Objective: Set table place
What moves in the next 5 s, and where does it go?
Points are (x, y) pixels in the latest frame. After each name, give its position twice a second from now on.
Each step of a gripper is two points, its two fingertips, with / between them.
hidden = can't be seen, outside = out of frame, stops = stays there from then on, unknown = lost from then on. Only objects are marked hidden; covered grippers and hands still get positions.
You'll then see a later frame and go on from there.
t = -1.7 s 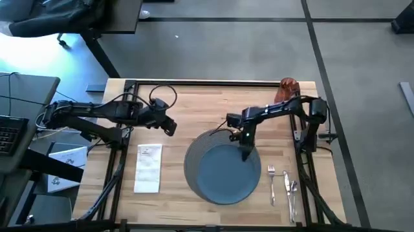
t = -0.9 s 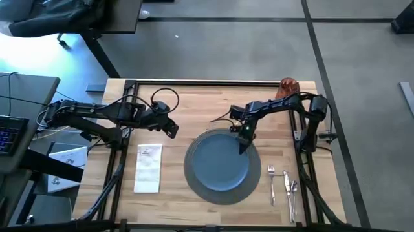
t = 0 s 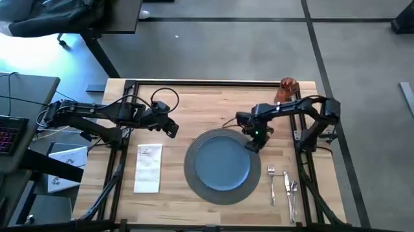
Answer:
blue plate: (223, 163) (212, 164) (210, 162) stops
round grey placemat: (223, 166) (212, 167) (209, 165) stops
silver fork: (272, 184) (272, 184) (272, 184) (272, 184) (272, 185) (273, 185) (274, 186) (274, 186) (272, 181) (251, 172) (201, 156)
left gripper: (171, 137)/(174, 137) (170, 138)/(173, 138) (169, 142)/(172, 142) (168, 149)/(171, 148) (168, 153)/(171, 153) (168, 158)/(172, 157) (169, 162)/(172, 160) (169, 162)/(172, 160) (168, 162)/(172, 160) (164, 163)/(168, 162) (150, 166)/(159, 164)
right gripper: (246, 148)/(256, 152) (236, 151)/(245, 157) (240, 148)/(245, 155) (259, 166)/(262, 173) (264, 170)/(266, 177) (266, 171)/(265, 176) (268, 171)/(265, 176) (267, 169)/(263, 173) (267, 168)/(263, 172) (251, 160)/(250, 164) (209, 143)/(213, 147)

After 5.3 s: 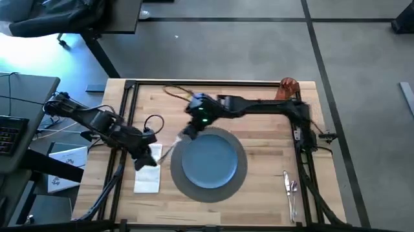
silver fork: (170, 150) (153, 158) (154, 166) (152, 168) stops
left gripper: (137, 169)/(155, 166) (129, 166)/(150, 164) (132, 165)/(151, 162) (134, 165)/(151, 160) (137, 163)/(152, 158) (141, 164)/(154, 159) (145, 166)/(157, 163) (150, 168)/(159, 166) stops
right gripper: (181, 134)/(185, 137) (161, 143)/(164, 145) (160, 150)/(167, 155) (158, 149)/(169, 157) (160, 142)/(170, 150) (178, 133)/(184, 150) (208, 122)/(206, 153) (232, 113)/(224, 155) stops

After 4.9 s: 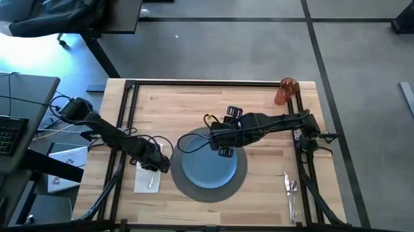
silver fork: (154, 169) (150, 173) (150, 171) (162, 165) (168, 164) stops
white napkin: (148, 168) (148, 168) (151, 166) (163, 162) (169, 161) stops
left gripper: (153, 168)/(157, 168) (149, 171)/(153, 170) (149, 168)/(153, 168) (161, 163)/(165, 163) (167, 163)/(171, 163) (167, 164)/(174, 164) (167, 163)/(178, 164) (171, 158)/(184, 154) (171, 156)/(185, 152) stops
right gripper: (231, 112)/(224, 155) (231, 112)/(224, 155) (231, 112)/(225, 155) (236, 107)/(229, 151) (246, 99)/(236, 146) (260, 105)/(249, 151) (275, 143)/(269, 169) (286, 173)/(277, 183) (290, 183)/(281, 188) (291, 189)/(283, 191) (289, 190)/(283, 192)

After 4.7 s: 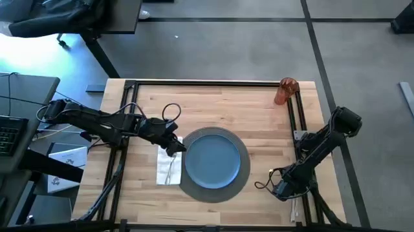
silver knife: (289, 196) (285, 193) (281, 191) (275, 187) (268, 181) (245, 162) (240, 159) stops
right gripper: (292, 191)/(285, 193) (287, 190)/(281, 191) (283, 188)/(278, 189) (277, 185)/(272, 186) (270, 180)/(266, 181) (246, 163)/(243, 164) (242, 159)/(238, 160) (243, 160)/(237, 162) (274, 180)/(267, 183) (295, 193)/(288, 196) (298, 194)/(290, 196)

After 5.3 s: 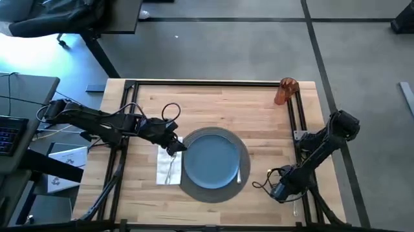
silver spoon: (294, 198) (292, 198) (292, 198) (289, 196) (279, 194) (277, 192) (273, 191) (262, 180) (247, 160) stops
right gripper: (296, 192)/(289, 193) (292, 191)/(289, 192) (292, 192)/(289, 193) (290, 189)/(286, 190) (280, 186)/(276, 188) (278, 188)/(274, 189) (274, 185)/(271, 186) (264, 176)/(260, 177) (249, 155)/(245, 156) (247, 154)/(243, 155) (247, 151)/(241, 154)

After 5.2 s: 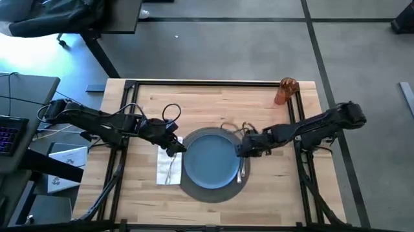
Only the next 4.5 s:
translucent red cup: (286, 92) (286, 92) (286, 92) (269, 99) (251, 106) (242, 113) (240, 116) stops
right gripper: (248, 150)/(240, 153) (269, 95)/(257, 106) (290, 80)/(270, 84) (274, 91)/(256, 96) (258, 102)/(241, 109) (247, 113)/(230, 122) (244, 118)/(225, 129) (244, 117)/(224, 129) (243, 115)/(224, 127) (243, 113)/(223, 124)

